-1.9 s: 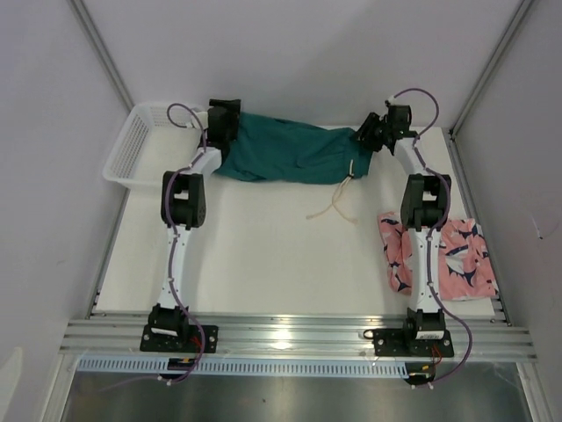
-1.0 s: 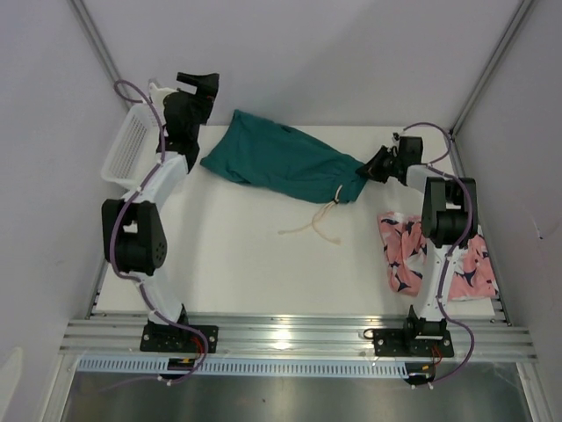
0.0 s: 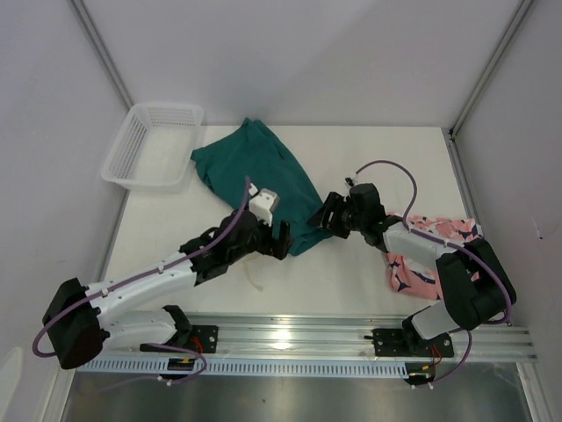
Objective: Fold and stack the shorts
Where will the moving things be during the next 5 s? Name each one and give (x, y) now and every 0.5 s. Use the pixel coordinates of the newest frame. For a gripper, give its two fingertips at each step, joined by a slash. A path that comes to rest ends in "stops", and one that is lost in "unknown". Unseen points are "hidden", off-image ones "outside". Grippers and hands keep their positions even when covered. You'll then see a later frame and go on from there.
teal shorts: (263, 186) (263, 186) (263, 186) (263, 186) (263, 186) (263, 186) (261, 187) (261, 189) (260, 190) (265, 200) (263, 206)
robot's left gripper: (267, 226)/(292, 238) (269, 230)/(294, 246) (279, 228)/(302, 247) (283, 232)/(304, 252) (279, 233)/(295, 247) (272, 231)/(295, 249) (271, 231)/(293, 247) (282, 241)/(290, 248) (279, 240)/(288, 247) (272, 251)/(282, 258) (275, 265)/(285, 272)
robot's right gripper: (308, 222)/(321, 228) (315, 220)/(330, 227) (320, 214)/(333, 221) (321, 221)/(321, 221) (319, 221)/(319, 221) (318, 221)/(318, 221) (317, 220)/(317, 220) (316, 221)/(316, 221) (315, 220)/(315, 220) (319, 237)/(319, 237) (323, 252)/(323, 252)

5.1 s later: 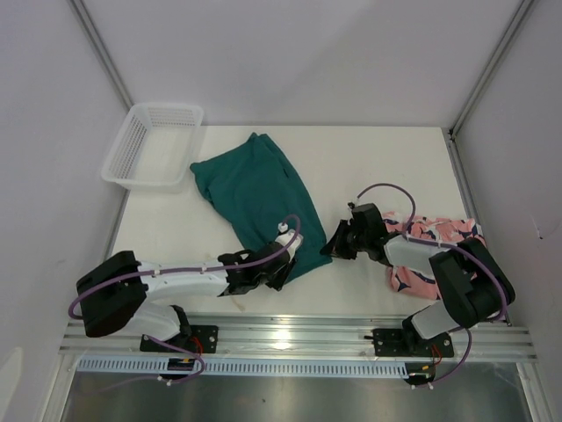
teal shorts: (262, 207) (234, 223) (236, 233) (239, 236) (239, 236) (239, 236) (240, 236) (240, 239) stops
robot's left gripper: (276, 269)/(286, 276) (298, 281)/(308, 291) (309, 280)/(326, 297) (302, 259)/(324, 276) (288, 262)/(310, 272) (290, 269)/(303, 274) (291, 269)/(304, 274) (290, 266)/(306, 273) (292, 263)/(316, 278) (306, 262)/(331, 281) (313, 262)/(336, 284)
robot's right gripper: (323, 252)/(323, 252) (320, 238)/(320, 238) (320, 221)/(332, 226) (333, 213)/(351, 223) (328, 255)/(345, 267) (321, 253)/(335, 263) (318, 257)/(325, 262) (320, 251)/(321, 251) stops

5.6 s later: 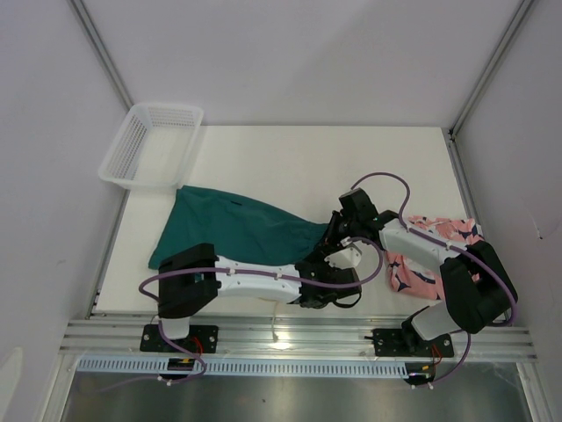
teal shorts: (235, 240) (234, 239) (235, 239) (237, 240) (239, 241) (242, 244) (244, 246) (244, 246) (253, 241) (255, 248) (255, 248)
robot's left gripper: (306, 262)/(320, 275) (308, 271)/(311, 273) (308, 267)/(311, 269) (310, 267)/(313, 269) (311, 266)/(314, 268) (289, 247)/(307, 254) (275, 244)/(275, 244) (278, 245)/(278, 245) (282, 236)/(282, 236) (263, 244)/(263, 244) (282, 219)/(282, 219)
robot's right gripper: (316, 249)/(317, 250) (309, 242)/(326, 252) (312, 249)/(332, 262) (310, 244)/(324, 259) (314, 249)/(316, 251) (324, 250)/(324, 250) (326, 257)/(326, 257) (323, 260)/(324, 260) (327, 265)/(327, 265) (334, 263)/(334, 263) (333, 263)/(333, 263)

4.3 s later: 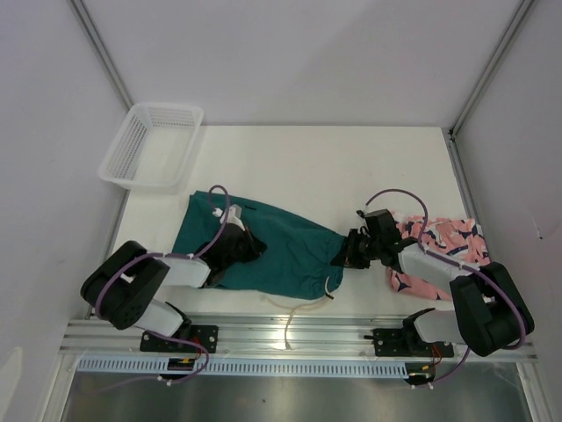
teal shorts: (255, 248) (255, 248) (255, 248) (263, 251) (281, 246) (291, 238) (299, 234) (297, 235) (288, 237) (282, 239) (278, 241)
robot's left gripper: (265, 245)/(265, 245) (274, 221)/(274, 221) (285, 231)/(285, 231) (295, 226)/(295, 226) (258, 202)/(273, 198) (213, 243)/(231, 236) (216, 256)/(231, 249) (238, 250)/(239, 250) (238, 254)/(239, 253) stops
robot's right gripper: (334, 263)/(334, 263) (334, 263)/(334, 263) (333, 263)/(333, 263) (341, 260)/(341, 260) (359, 245)/(360, 245) (363, 209)/(363, 209) (369, 210)/(369, 209) (358, 203)/(359, 203) (323, 204)/(324, 204) (294, 216)/(294, 216) (280, 226)/(280, 226)

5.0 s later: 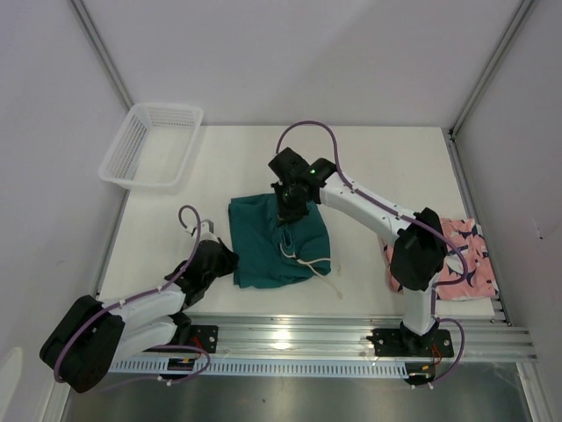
teal shorts: (278, 241) (276, 243) (274, 241) (274, 241) (274, 241) (275, 240) (275, 240) (275, 240) (276, 240) (279, 232) (287, 215)
robot's left gripper: (236, 256)/(236, 256) (235, 256)/(235, 256) (234, 258)/(234, 258) (231, 256)/(232, 256) (224, 225)/(227, 224) (245, 218)/(247, 217) (252, 227)/(253, 226) (254, 223)/(257, 222) (231, 214)/(252, 208) (222, 221)/(244, 215) (222, 225)/(244, 219)
robot's right gripper: (281, 225)/(281, 225) (270, 233)/(270, 233) (253, 241)/(264, 240) (246, 231)/(258, 233) (248, 241)/(248, 241) (248, 269)/(248, 269) (250, 254)/(250, 254) (308, 199)/(319, 202) (305, 209)/(319, 215) (298, 208)/(298, 208) (331, 211)/(332, 212)

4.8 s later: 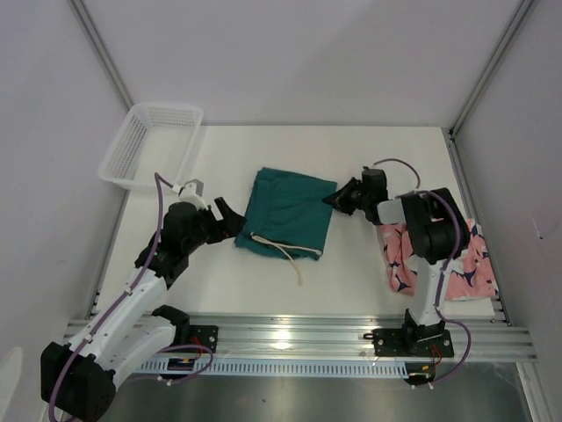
teal shorts: (287, 214) (286, 217) (285, 220) (284, 220) (284, 220) (288, 221) (292, 223) (327, 215) (389, 217) (426, 231) (432, 244)
robot's left gripper: (221, 225)/(244, 219) (220, 228)/(243, 222) (218, 242)/(240, 232) (225, 244)/(245, 232) (235, 234)/(253, 223) (243, 230)/(250, 226) (253, 231)/(253, 231) (283, 214)/(283, 214) (353, 218)/(353, 218) (400, 232)/(400, 232) (404, 244)/(404, 244)
robot's right gripper: (323, 201)/(323, 201) (303, 262)/(323, 269) (325, 213)/(344, 219) (318, 202)/(334, 208) (312, 203)/(324, 206) (313, 209)/(315, 210) (317, 212)/(317, 212) (347, 203)/(347, 203) (431, 207)/(431, 207) (472, 235)/(472, 235) (477, 245)/(477, 245)

